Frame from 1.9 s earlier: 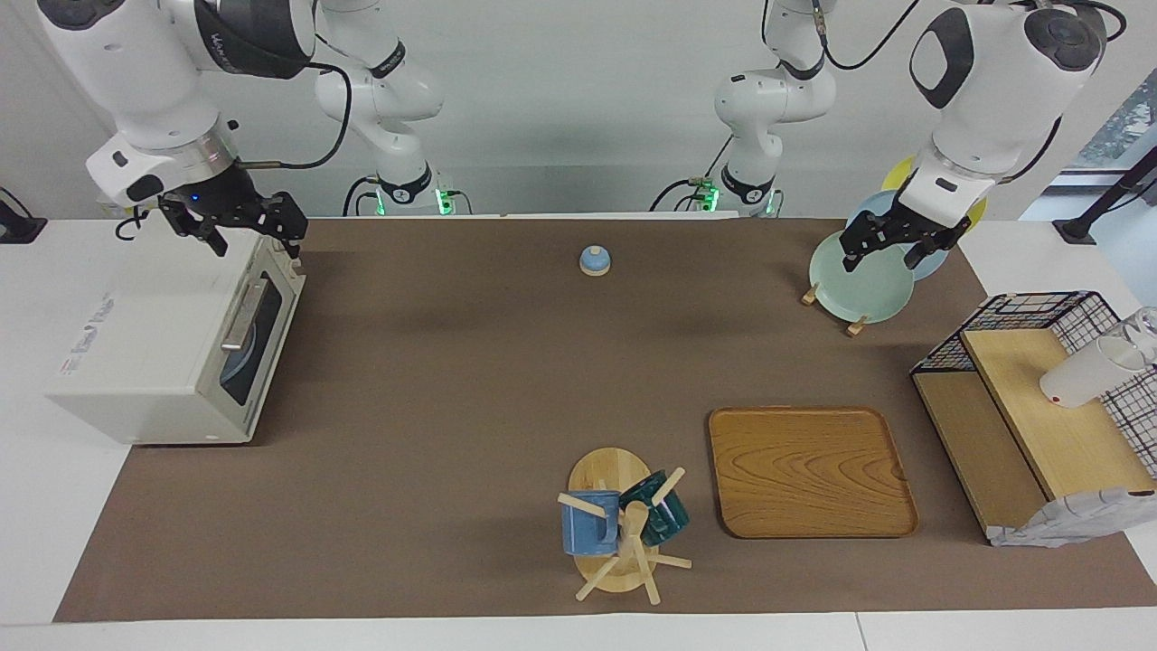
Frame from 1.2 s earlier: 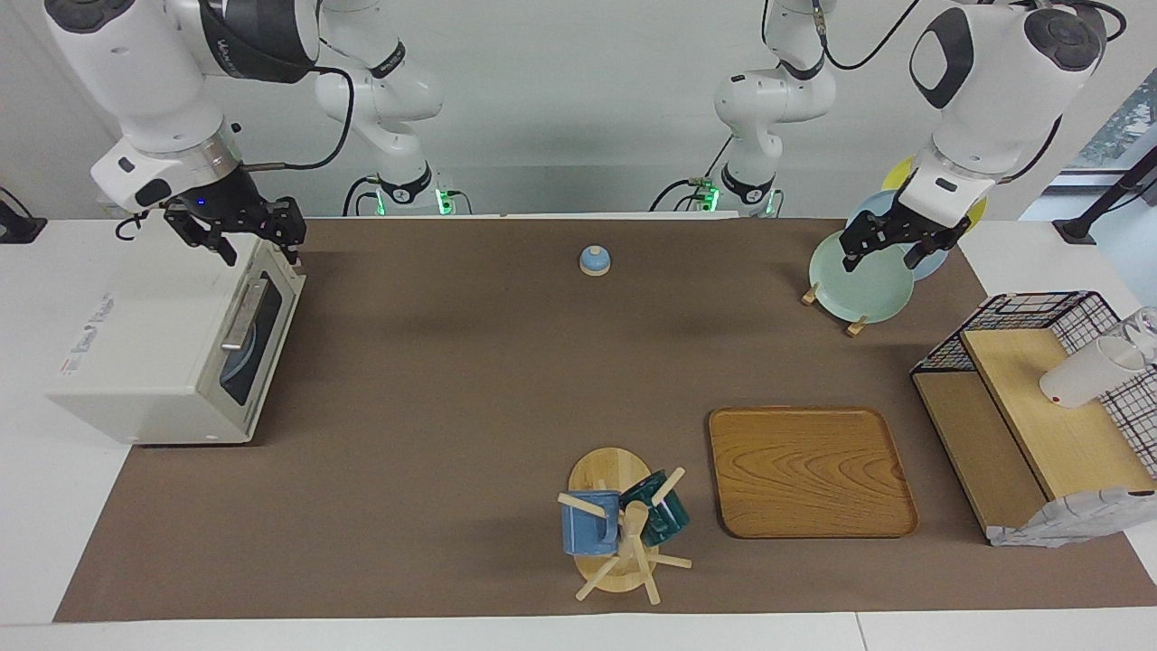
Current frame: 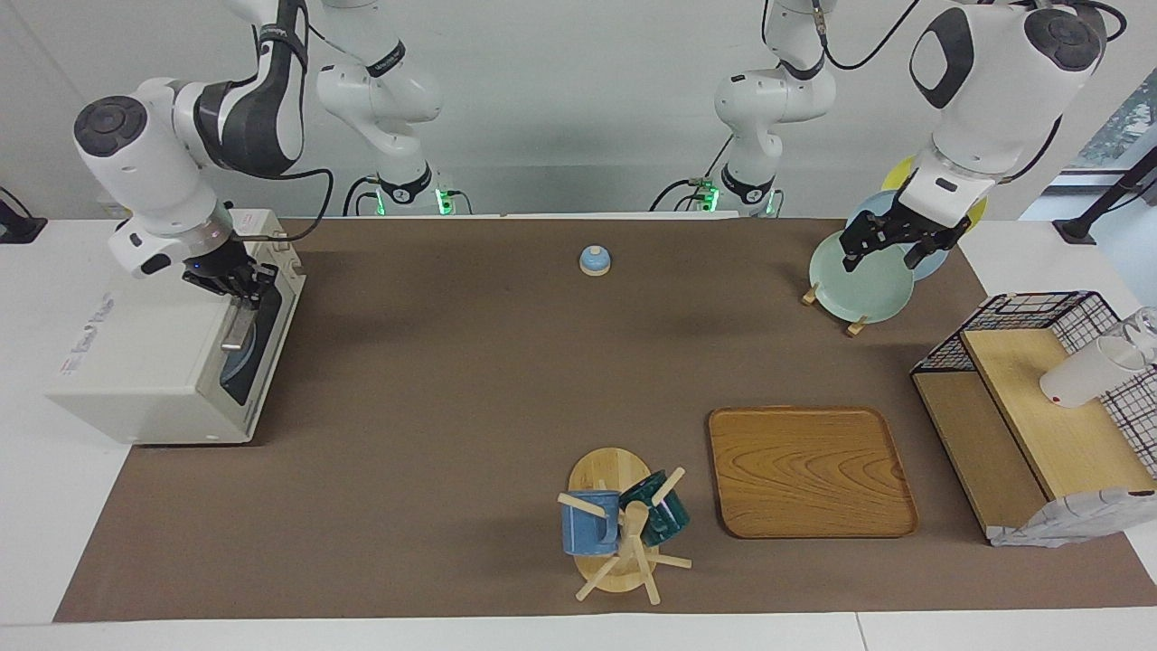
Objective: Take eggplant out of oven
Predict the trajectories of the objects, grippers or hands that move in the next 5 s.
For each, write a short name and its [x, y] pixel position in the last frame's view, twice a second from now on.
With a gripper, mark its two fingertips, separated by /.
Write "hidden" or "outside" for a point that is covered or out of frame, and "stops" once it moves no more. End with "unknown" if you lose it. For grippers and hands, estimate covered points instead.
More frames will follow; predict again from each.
toaster oven door: [258, 340] [271, 343] [302, 354] [316, 365] stops
light blue plate: [251, 351] [251, 351] [251, 351] [251, 351] [251, 351] [253, 353] [255, 353] [295, 354] [404, 337] [543, 345] [585, 354]
dark purple eggplant: hidden hidden [239, 353] [251, 360] [251, 360] [251, 360] [253, 360] [292, 359] [394, 341] [532, 345] [582, 355]
robot's left gripper: [852, 267]/[909, 263] [852, 267]/[909, 263] [852, 267]/[909, 263] [852, 267]/[909, 263] [851, 267]/[909, 264] [852, 267]/[909, 263] [851, 267]/[908, 264] [851, 267]/[908, 264] [855, 268]/[911, 265] [887, 268]/[942, 262] [896, 271]/[951, 264]
robot's right gripper: [254, 304]/[255, 304] [286, 313]/[287, 313] [349, 348]/[349, 348] [368, 374]/[368, 374] [360, 363]/[378, 364] [306, 342]/[337, 346] [296, 349]/[323, 351] [331, 341]/[333, 341] [449, 321]/[450, 321] [605, 338]/[607, 338] [631, 348]/[639, 348]

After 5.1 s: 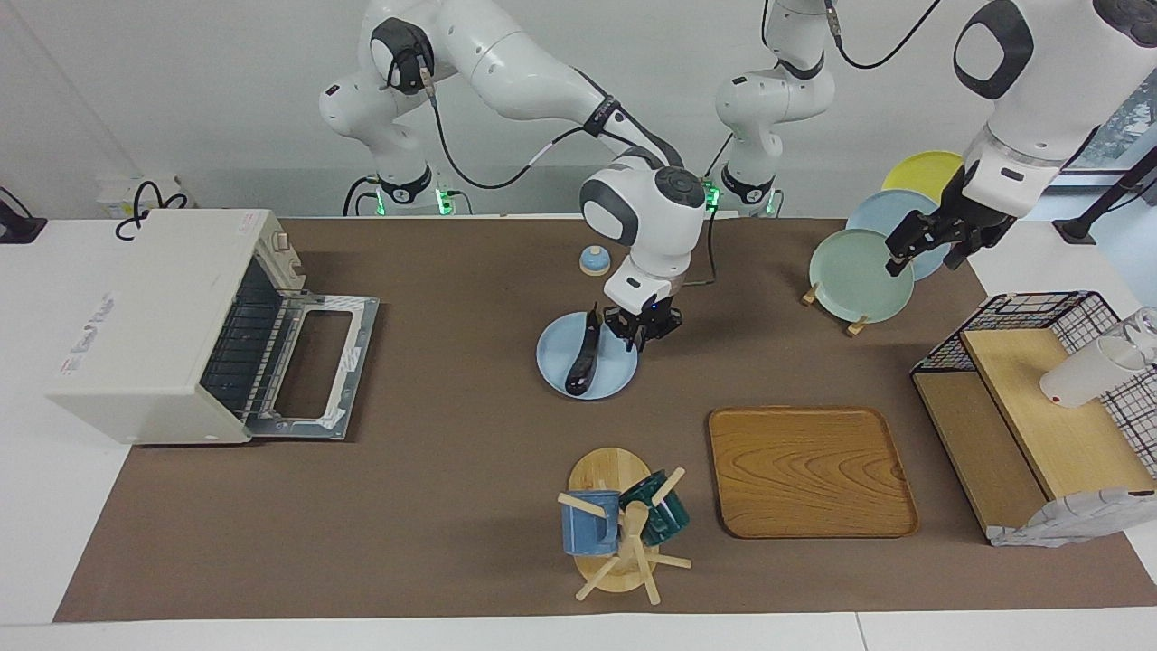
toaster oven door: [316, 365] [316, 365] [316, 365] [316, 365] [310, 361] [272, 342] [267, 341] stops
dark purple eggplant: [586, 356] [591, 355] [591, 354] [591, 355] [591, 356] [598, 358] [639, 361] [681, 363] [730, 378] [806, 436] [829, 471]
robot's left gripper: [897, 271]/[951, 264] [876, 274]/[931, 270] [718, 315]/[771, 309] [593, 354]/[641, 343] [577, 377]/[620, 366] [570, 374]/[612, 365] [578, 374]/[602, 369] [595, 380]/[614, 375] [750, 392]/[771, 387] [834, 444]/[855, 441] [825, 487]/[846, 484]
robot's right gripper: [629, 350]/[638, 350] [525, 354]/[531, 353] [423, 364]/[424, 364] [381, 373]/[381, 373] [360, 370]/[361, 370] [268, 334]/[269, 334] [256, 302]/[257, 301] [245, 275]/[290, 270] [236, 263]/[302, 259] stops

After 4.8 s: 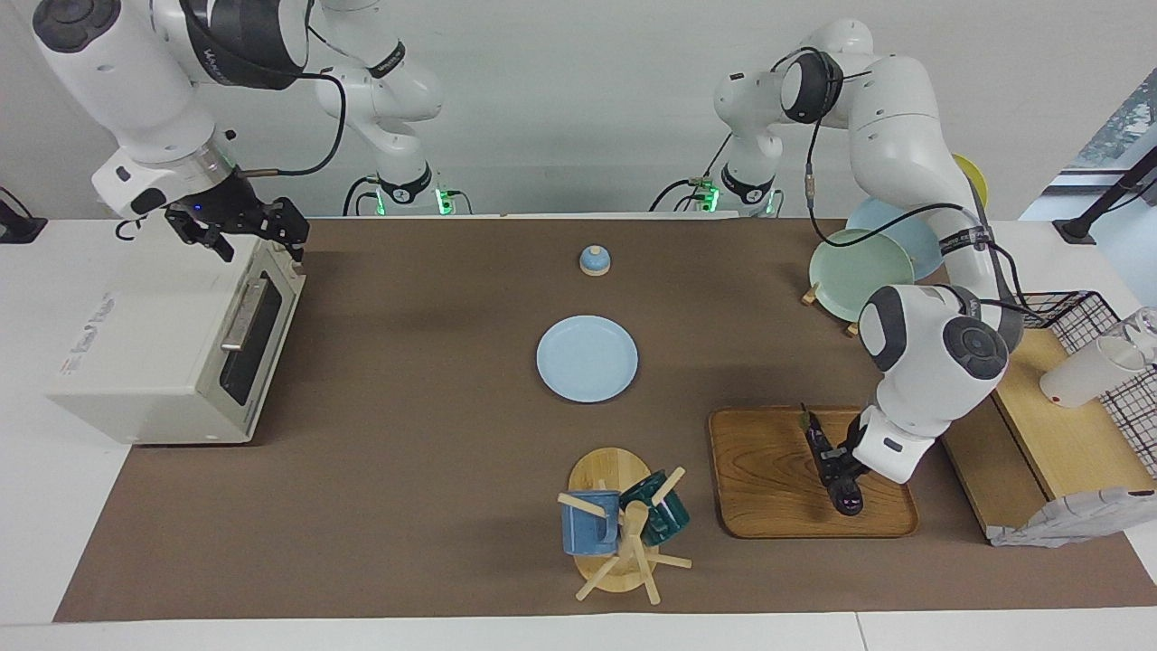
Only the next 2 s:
robot's left gripper: [828, 483]/[849, 479] [822, 487]/[851, 483] [852, 446]/[906, 437] [885, 315]/[944, 306] [850, 267]/[906, 257]

